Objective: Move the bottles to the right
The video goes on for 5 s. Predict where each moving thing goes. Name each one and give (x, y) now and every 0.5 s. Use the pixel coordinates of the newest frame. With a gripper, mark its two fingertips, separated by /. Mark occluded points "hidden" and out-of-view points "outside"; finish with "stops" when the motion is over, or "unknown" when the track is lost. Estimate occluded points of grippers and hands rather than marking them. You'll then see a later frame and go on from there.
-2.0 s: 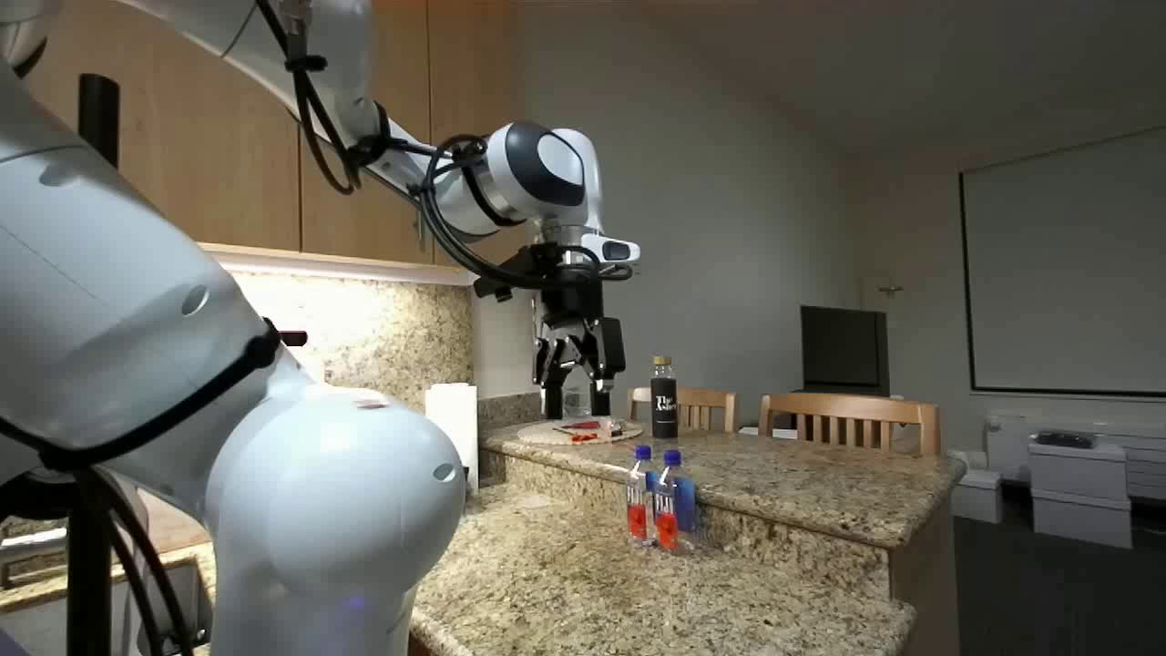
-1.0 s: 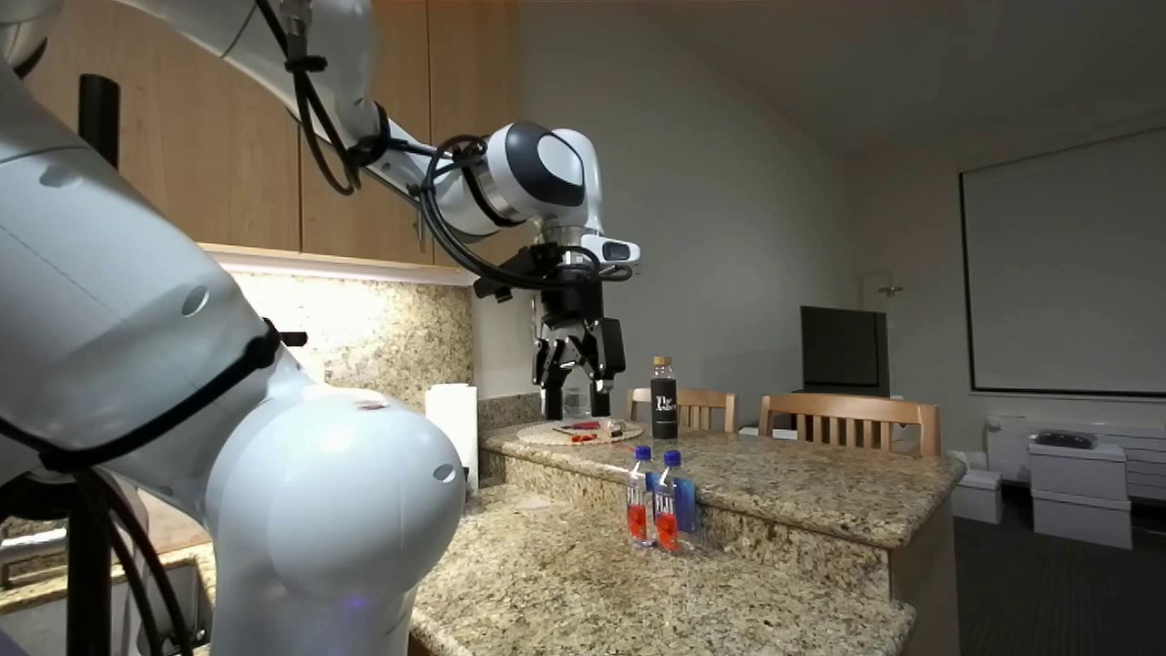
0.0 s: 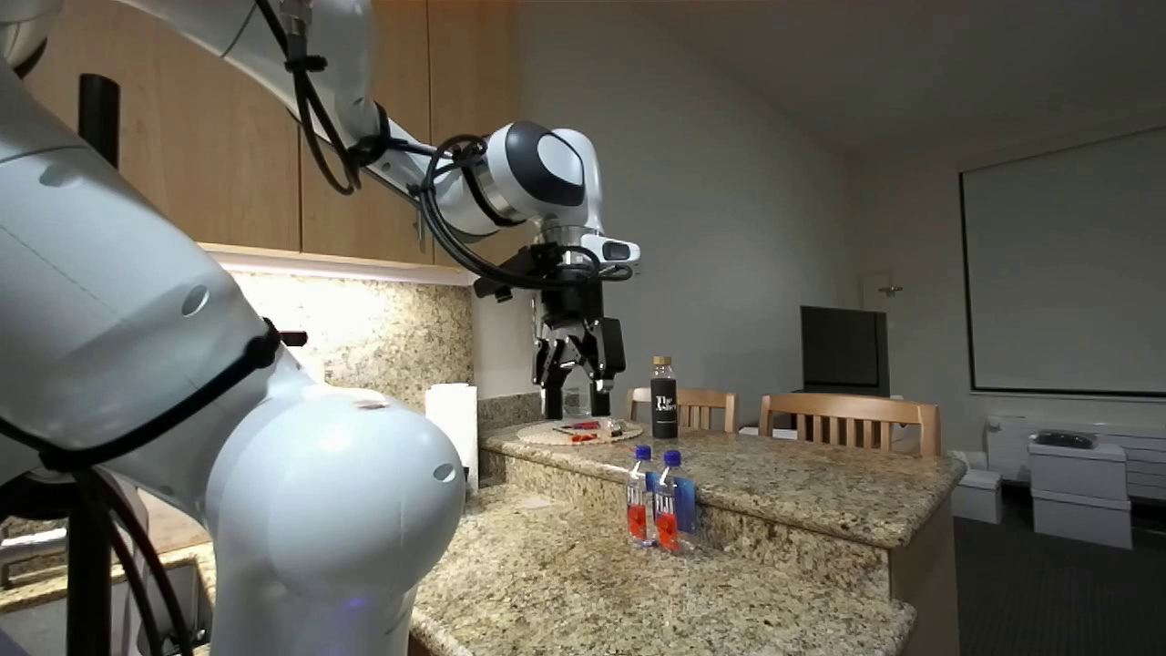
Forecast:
gripper: (600, 416)/(558, 420) (600, 416)/(558, 420) (610, 410)/(567, 413) (609, 432)/(569, 424) (593, 450)/(552, 442) (591, 448)/(551, 440) (577, 429)/(544, 423) (584, 452)/(572, 450) (583, 456)/(580, 456) (589, 456)/(585, 455) (595, 460)/(591, 460)

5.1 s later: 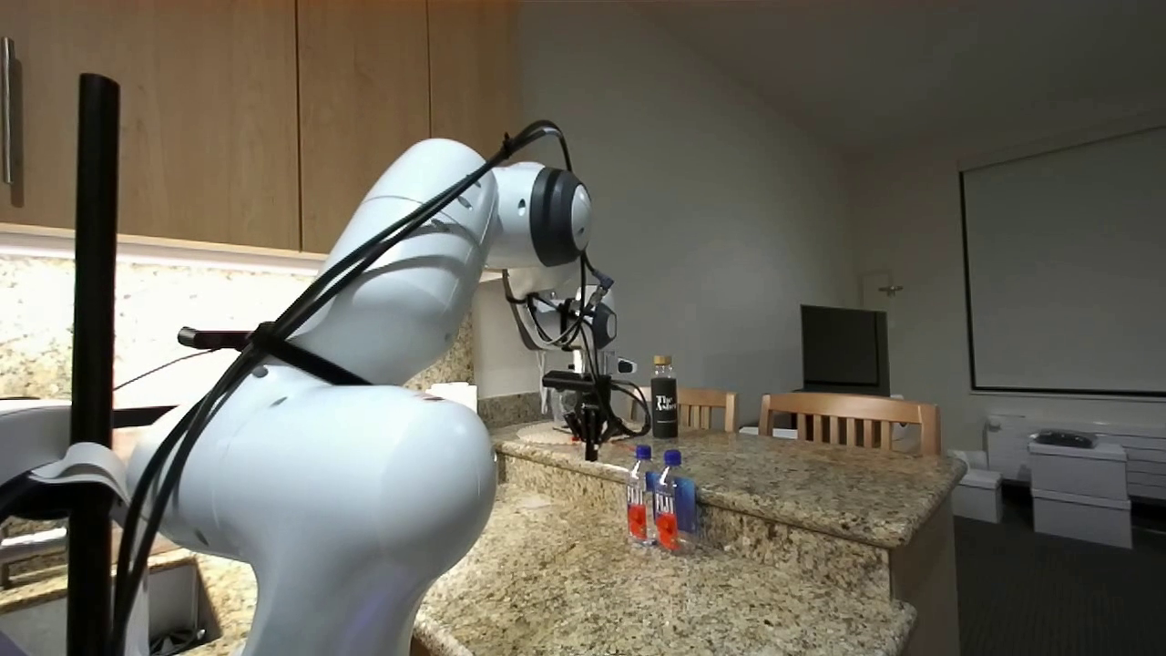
gripper: (594, 461)/(591, 460) (593, 471)/(590, 471) (599, 495)/(596, 495) (603, 503)/(600, 503) (598, 506)/(595, 505) (596, 513)/(593, 512) (597, 516)/(594, 515) (600, 516)/(597, 515) (602, 516)/(599, 516) (599, 516)/(596, 515) (587, 525)/(584, 524)

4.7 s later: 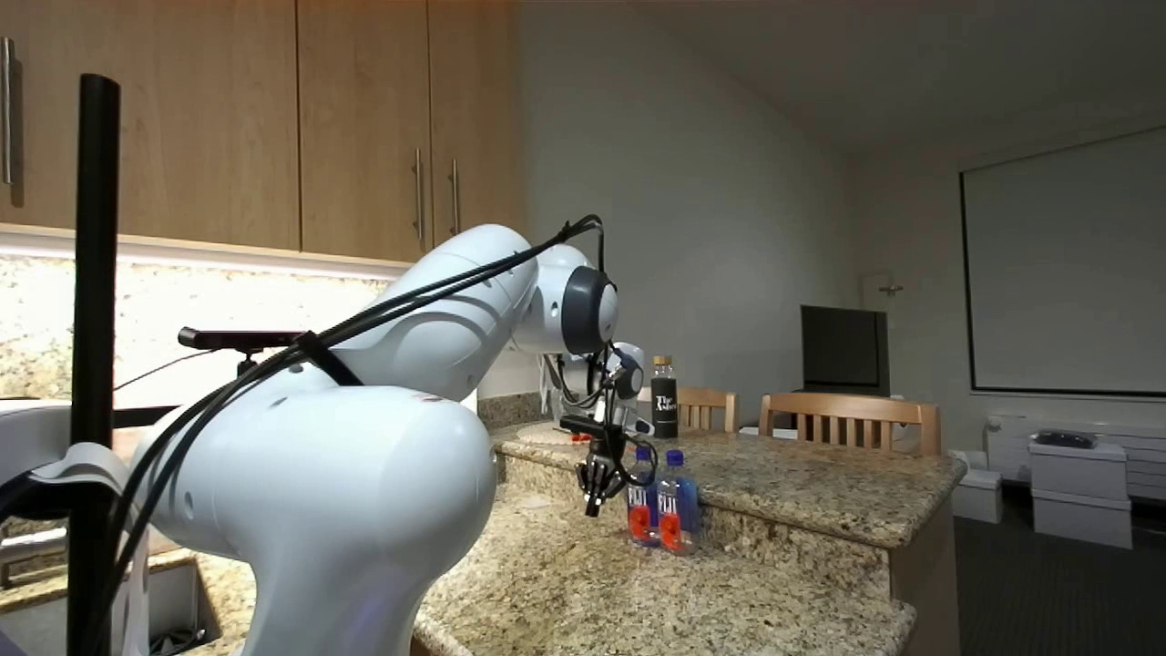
Fiji water bottle: (645, 497) (645, 497) (647, 498) (653, 499) (657, 499) (653, 499) (652, 499) (663, 502) stops
Fiji water bottle: (678, 505) (678, 505) (680, 505) (686, 506) (690, 507) (689, 507) (689, 507) (699, 509) (709, 512) stops
gripper: (594, 516)/(591, 515) (587, 530)/(584, 528) (596, 527)/(593, 525) (605, 527)/(602, 526) (610, 528)/(607, 527) (603, 527)/(600, 526) (599, 531)/(596, 530) (610, 539)/(607, 537) (622, 539)/(619, 538) (605, 535)/(602, 534) (606, 536)/(604, 534)

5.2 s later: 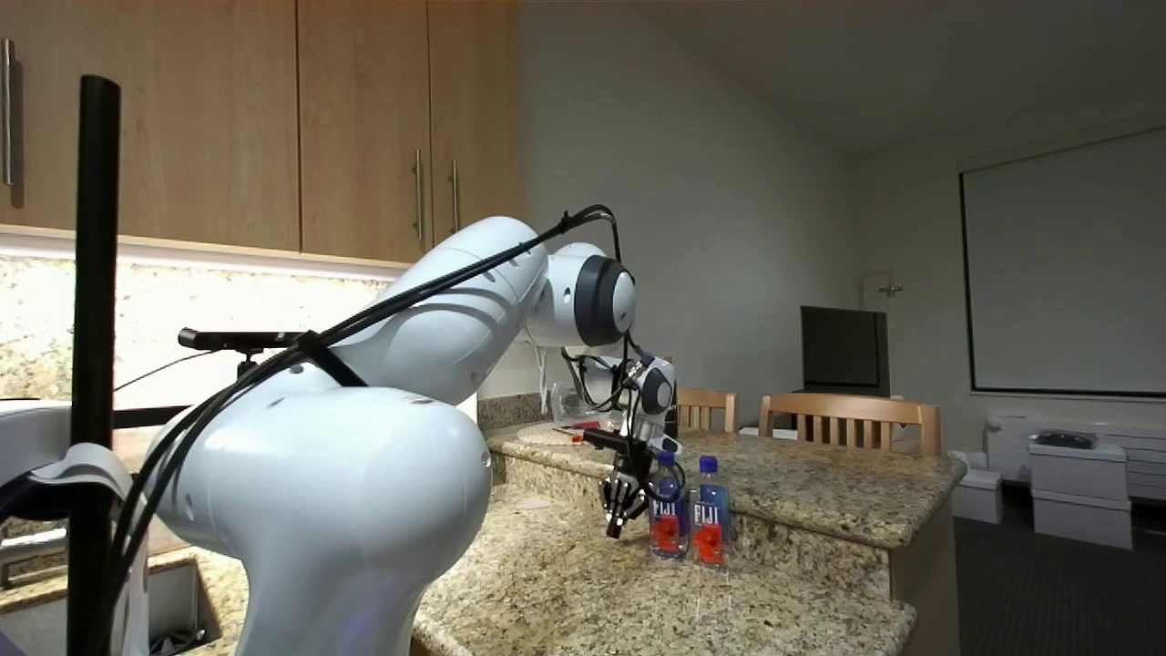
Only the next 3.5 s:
gripper: (614, 537)/(612, 536) (636, 528)/(633, 527) (653, 510)/(651, 509) (652, 485)/(649, 484) (628, 453)/(625, 452) (596, 420)/(593, 420) (588, 413)/(585, 413) (591, 411)/(587, 411)

